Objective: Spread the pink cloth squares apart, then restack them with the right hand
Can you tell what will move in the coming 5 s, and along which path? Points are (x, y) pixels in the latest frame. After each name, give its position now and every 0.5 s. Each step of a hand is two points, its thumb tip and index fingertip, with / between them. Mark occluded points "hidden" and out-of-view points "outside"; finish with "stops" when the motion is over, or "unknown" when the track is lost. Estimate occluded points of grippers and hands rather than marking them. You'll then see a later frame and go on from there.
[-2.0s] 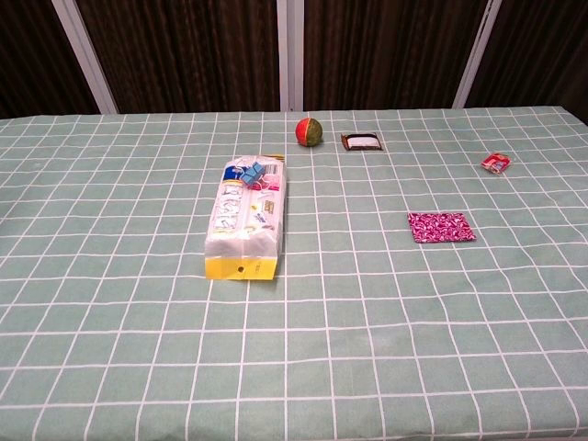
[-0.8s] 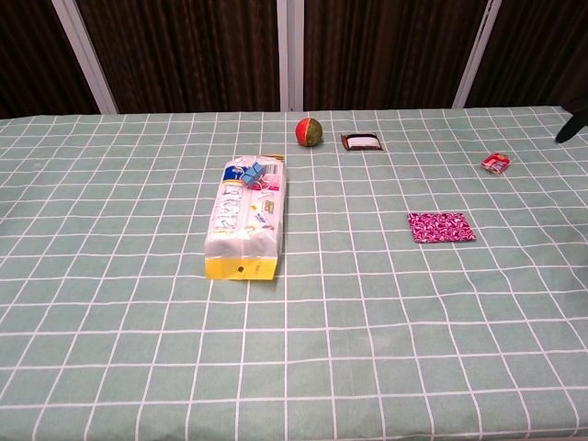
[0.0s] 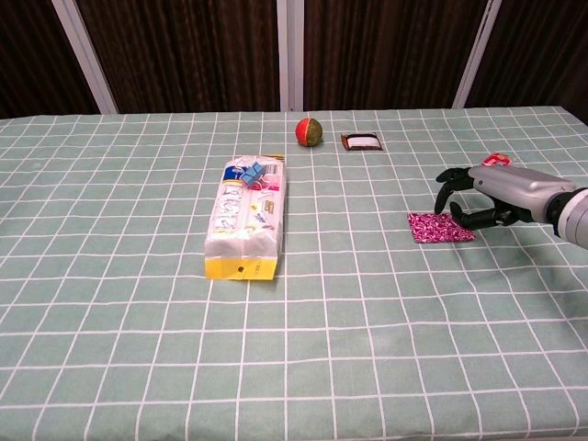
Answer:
pink patterned square: (441, 227) (439, 231) (454, 264) (465, 273) (464, 273) (458, 273) (458, 273) (450, 274) (433, 276) (433, 277) (448, 288)
pink patterned square: (441, 227) (439, 230) (448, 244) (451, 248) (450, 248) (439, 244) (437, 244) (425, 248) (395, 257) (385, 267) (384, 268)
right robot hand: (453, 204)/(437, 212) (450, 216)/(435, 224) (469, 244)/(449, 254) (492, 221)/(472, 232) (501, 229)/(484, 240) (485, 230)/(468, 242) (476, 228)/(458, 239) (472, 234)/(456, 246) (438, 239)/(424, 251) (429, 242)/(414, 253) (458, 259)/(441, 269)

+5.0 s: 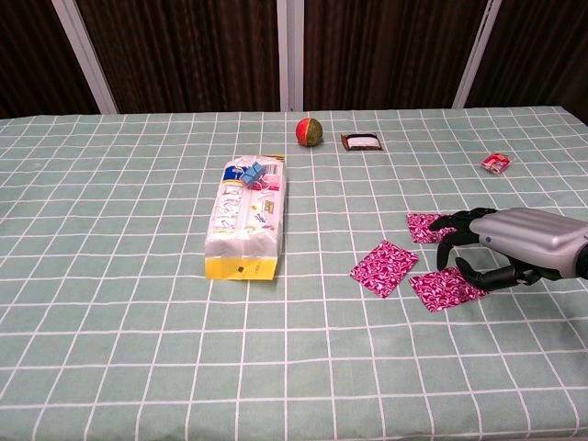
pink patterned square: (437, 227) (437, 227) (437, 227) (437, 227) (437, 229) (440, 228) (445, 229) (443, 263) (441, 283) stops
right robot hand: (458, 259)/(441, 269) (450, 239)/(437, 221) (436, 240)/(430, 213) (437, 240)/(431, 209) (434, 244)/(429, 214) (437, 245)/(431, 213) (445, 245)/(439, 214) (442, 281)/(431, 247) (444, 301)/(423, 266) (450, 304)/(424, 268) (428, 285)/(404, 250)

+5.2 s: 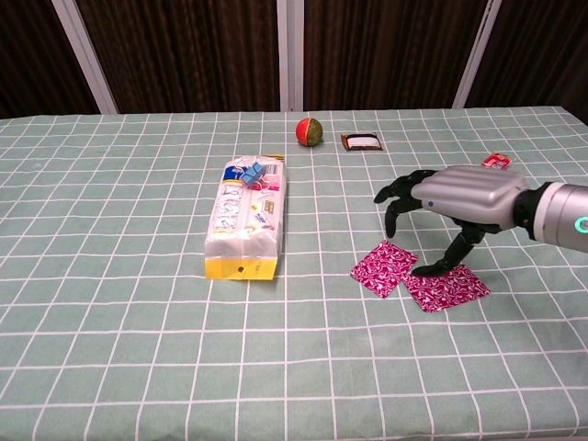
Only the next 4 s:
pink patterned square: (384, 268) (384, 268) (381, 265) (381, 259) (385, 254) (419, 243) (445, 277) (445, 282) (446, 284)
right robot hand: (412, 272)/(390, 237) (396, 284)/(370, 245) (392, 283)/(364, 248) (393, 277)/(365, 245) (396, 271)/(370, 237) (428, 262)/(405, 224) (456, 296)/(433, 257) stops

